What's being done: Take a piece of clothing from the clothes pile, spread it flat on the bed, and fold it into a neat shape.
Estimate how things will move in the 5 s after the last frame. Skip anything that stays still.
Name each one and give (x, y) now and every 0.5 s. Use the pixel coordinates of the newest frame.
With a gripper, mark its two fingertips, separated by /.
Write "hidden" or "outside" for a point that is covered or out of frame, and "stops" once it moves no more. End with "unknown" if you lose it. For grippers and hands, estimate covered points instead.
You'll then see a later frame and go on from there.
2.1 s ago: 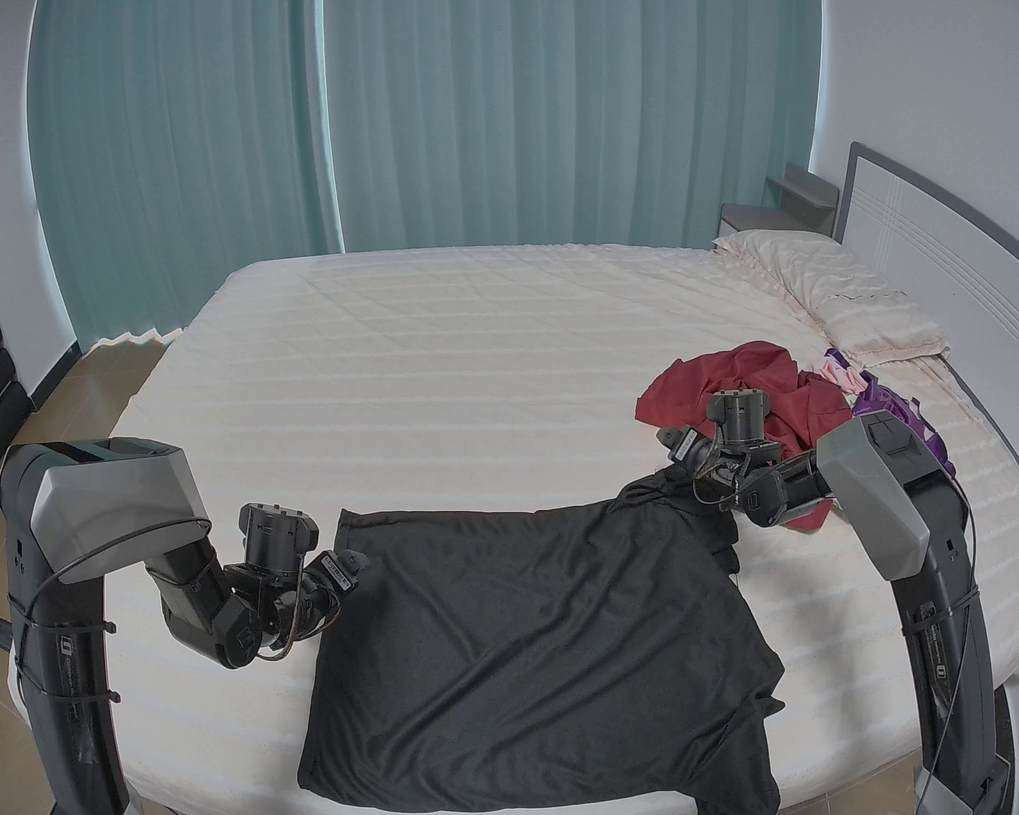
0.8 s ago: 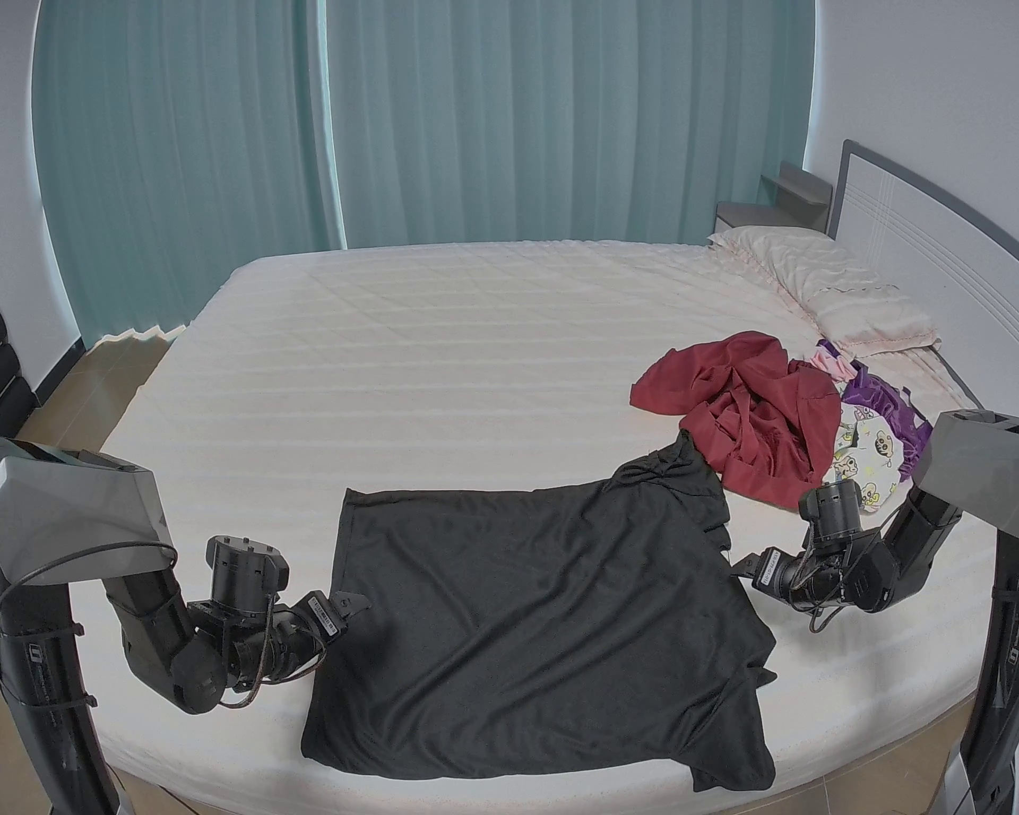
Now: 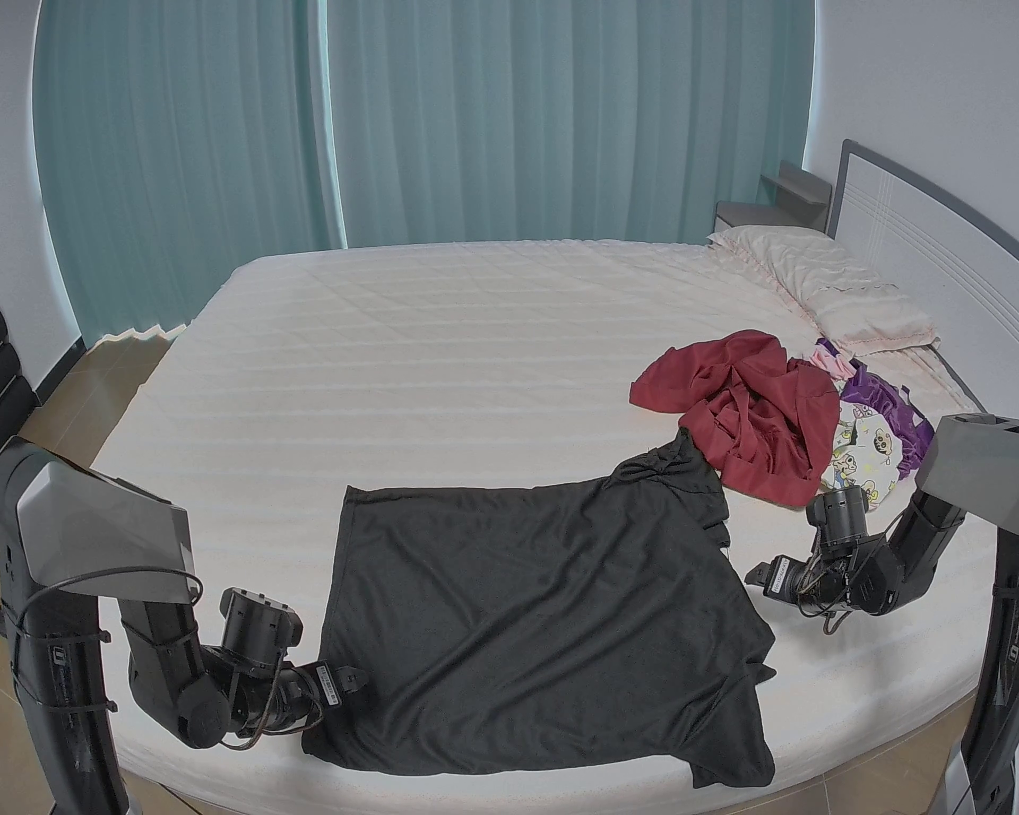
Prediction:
black T-shirt: (543, 624) (533, 627) (521, 630) (514, 632) (514, 632) (515, 631) (523, 625) (525, 620) (524, 615) (524, 593) (524, 577)
robot's left gripper: (297, 694)/(362, 676) (314, 712)/(318, 712) (259, 715)/(263, 715) (242, 715)/(255, 716) (213, 707)/(284, 711) (213, 706)/(284, 708) (215, 711)/(285, 714) (222, 707)/(292, 709) (235, 704)/(304, 701) (275, 727)/(342, 716) (276, 735)/(342, 721)
robot's right gripper: (750, 577)/(804, 598) (758, 582)/(813, 602) (747, 576)/(803, 594) (711, 564)/(766, 584) (703, 565)/(740, 583) (728, 570)/(731, 571) (767, 536)/(770, 537) (742, 508)/(789, 531) (731, 580)/(780, 611) (723, 603)/(771, 636) (718, 639)/(770, 665)

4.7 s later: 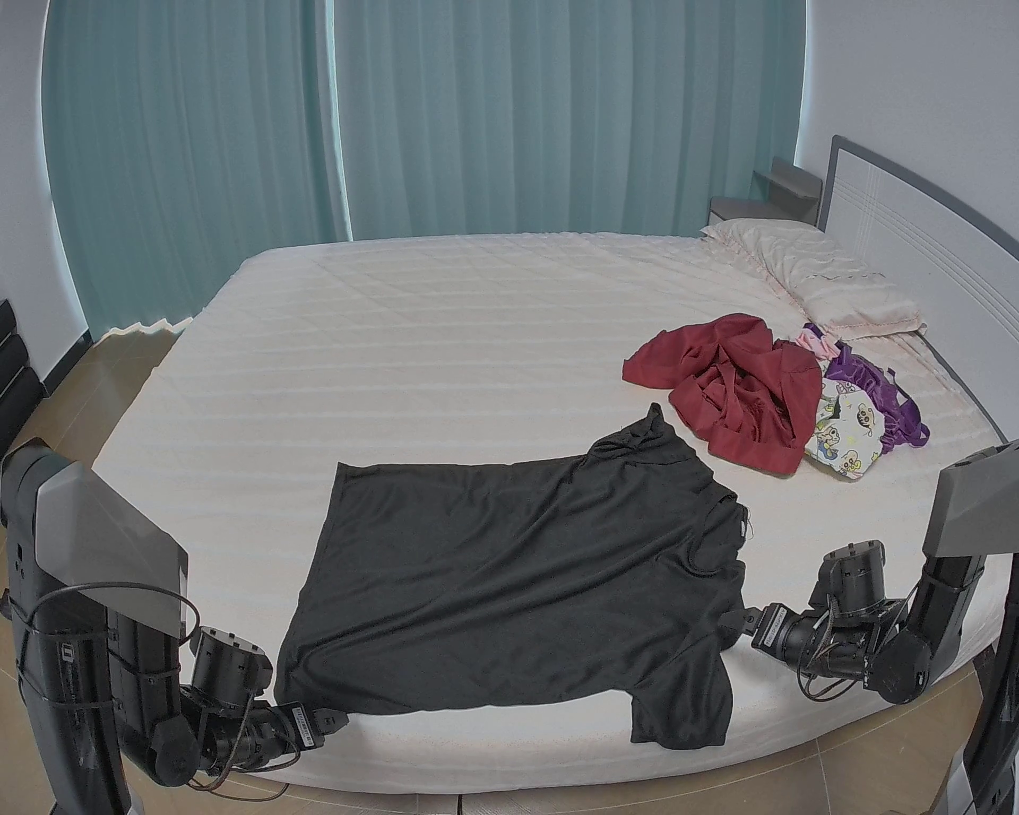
black T-shirt: (524, 579) (524, 576) (524, 576) (524, 576) (524, 577) (524, 578) (526, 583) (530, 594) stops
robot's left gripper: (276, 733)/(342, 719) (278, 734)/(344, 720) (277, 712)/(338, 689) (279, 704)/(332, 686) (300, 703)/(305, 701) (301, 705)/(305, 704) (300, 709)/(304, 708) (299, 721)/(304, 720) (290, 740)/(310, 738) (266, 704)/(333, 687) (265, 666)/(324, 636)
robot's right gripper: (724, 618)/(773, 648) (713, 646)/(766, 670) (704, 664)/(760, 683) (687, 659)/(745, 673) (687, 696)/(746, 683) (693, 722)/(738, 708) (726, 720)/(729, 719) (763, 736)/(766, 735) (766, 741)/(783, 735) (752, 693)/(814, 682) (751, 649)/(811, 648)

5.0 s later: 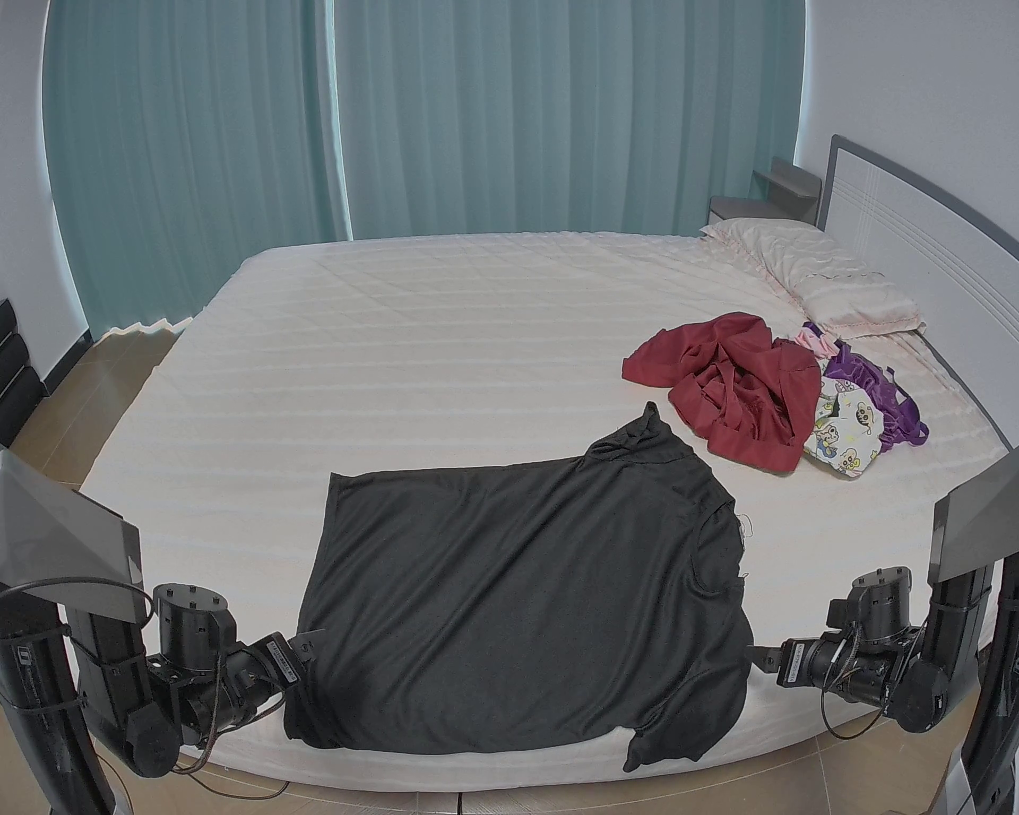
black T-shirt: (530, 602) (531, 623) (531, 645) (532, 665) stops
robot's left gripper: (265, 666)/(324, 636) (272, 658)/(327, 623) (277, 661)/(332, 627) (279, 662)/(334, 627) (281, 614)/(331, 573) (300, 550)/(349, 511) (321, 539)/(327, 535) (309, 527)/(311, 525) (291, 519)/(293, 517) (296, 531)/(298, 529) (301, 533)/(303, 530)
robot's right gripper: (751, 649)/(811, 648) (748, 649)/(808, 649) (745, 649)/(805, 649) (743, 650)/(803, 651) (740, 624)/(798, 630) (737, 625)/(795, 633) (721, 592)/(777, 603) (687, 498)/(741, 525) (660, 429)/(713, 463) (610, 451)/(663, 486) (592, 471)/(644, 505)

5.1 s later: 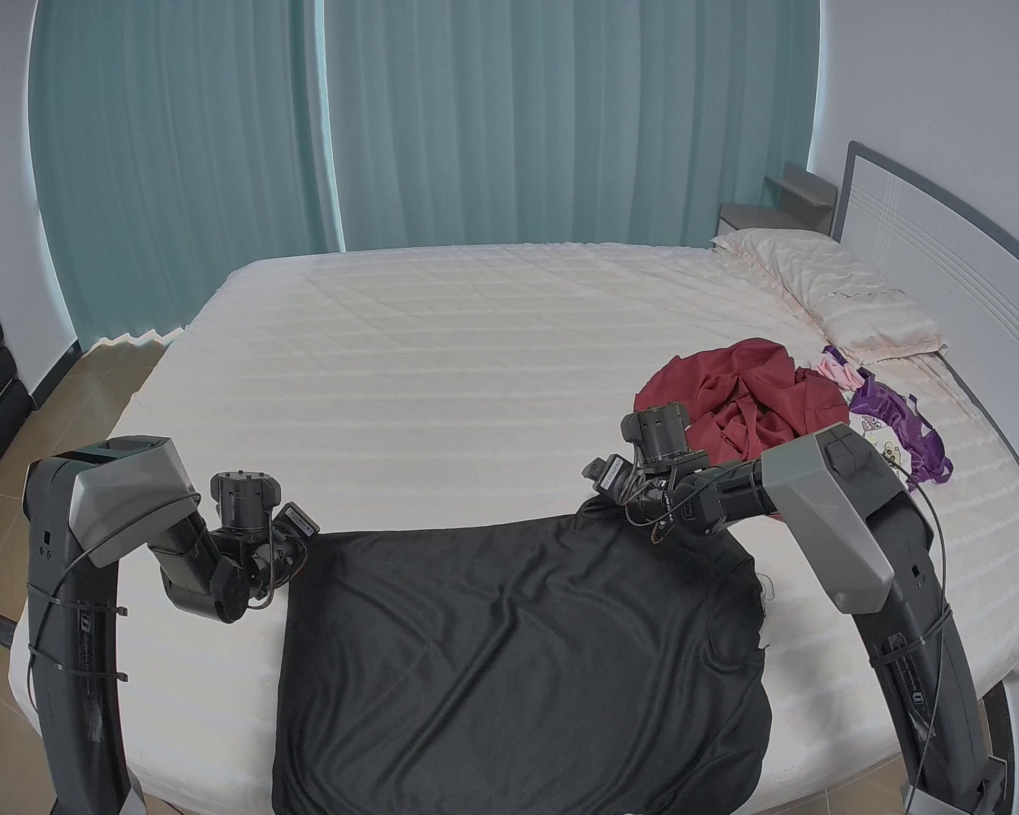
black T-shirt: (527, 667) (528, 665) (529, 662) (529, 662) (529, 662) (529, 662) (527, 655) (527, 641) (527, 645) stops
robot's left gripper: (301, 533)/(303, 530) (301, 532)/(303, 530) (300, 532)/(303, 530) (301, 532)/(303, 530) (300, 533)/(302, 530) (300, 532)/(302, 529) (298, 516)/(300, 513) (296, 495)/(299, 492) (295, 501)/(302, 493) (278, 524)/(315, 480) (269, 531)/(307, 484)
robot's right gripper: (591, 472)/(641, 504) (615, 470)/(617, 472) (614, 438)/(617, 440) (600, 421)/(653, 447) (644, 448)/(698, 471) (650, 471)/(700, 489) (689, 472)/(692, 473) (717, 419)/(720, 420) (709, 435)/(714, 438) (684, 436)/(736, 458) (702, 489)/(757, 510)

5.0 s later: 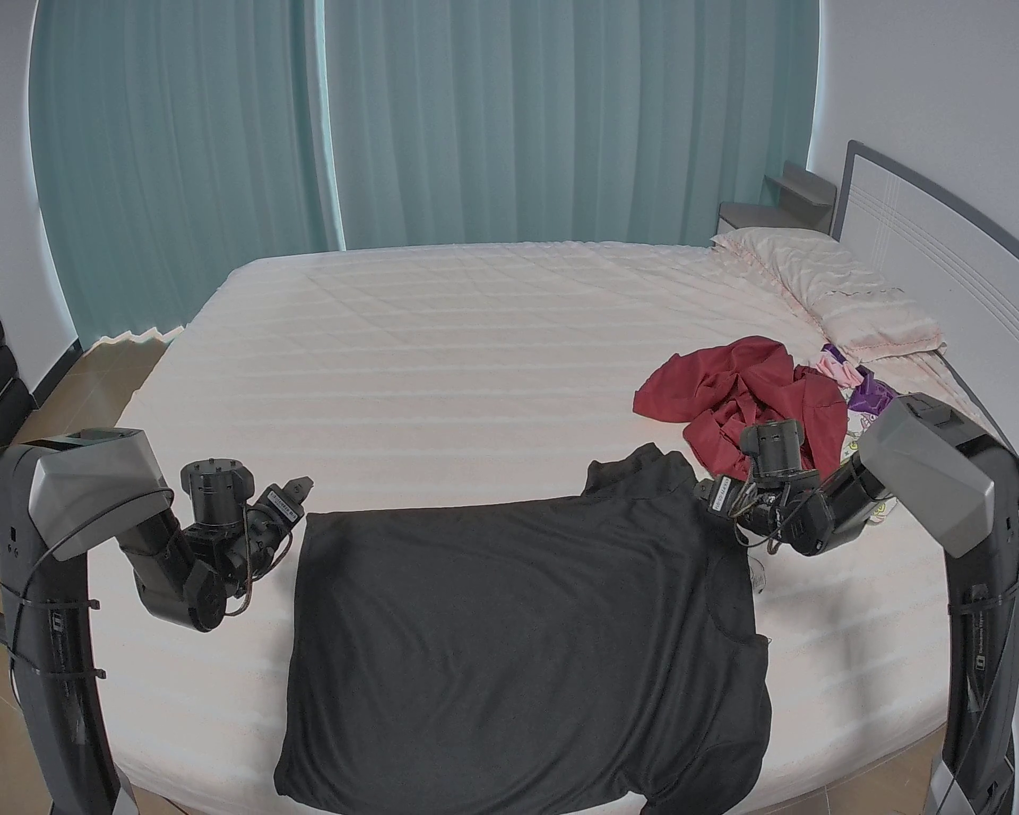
black T-shirt: (529, 649) (529, 602) (529, 567) (528, 566) (527, 566) (527, 565) (527, 565) (530, 559) stops
robot's left gripper: (269, 531)/(307, 484) (275, 650)/(324, 607) (274, 710)/(329, 675) (282, 692)/(337, 659) (309, 685)/(312, 683) (311, 689)/(314, 687) stops
robot's right gripper: (702, 489)/(757, 510) (732, 552)/(783, 586) (731, 582)/(773, 620) (714, 606)/(759, 640) (716, 614)/(764, 642) (723, 620)/(774, 639) (712, 603)/(760, 623) (747, 569)/(750, 571) (725, 536)/(741, 541) (736, 538)/(783, 559) (720, 619)/(770, 635)

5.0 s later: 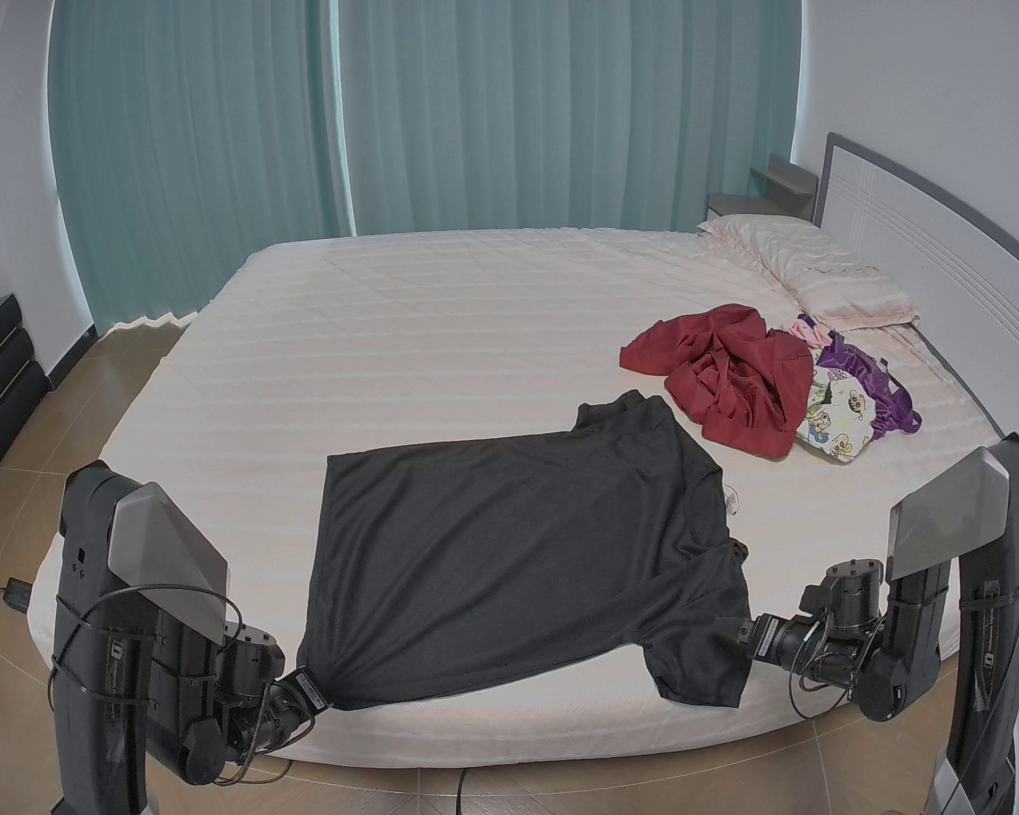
robot's right gripper: (720, 619)/(770, 635) (707, 655)/(759, 665) (732, 631)/(735, 632) (745, 614)/(749, 615) (717, 605)/(766, 614) (738, 572)/(741, 573) (726, 558)/(759, 567) (738, 600)/(785, 615) (717, 635)/(767, 644) (739, 644)/(743, 645) (766, 663)/(769, 664)

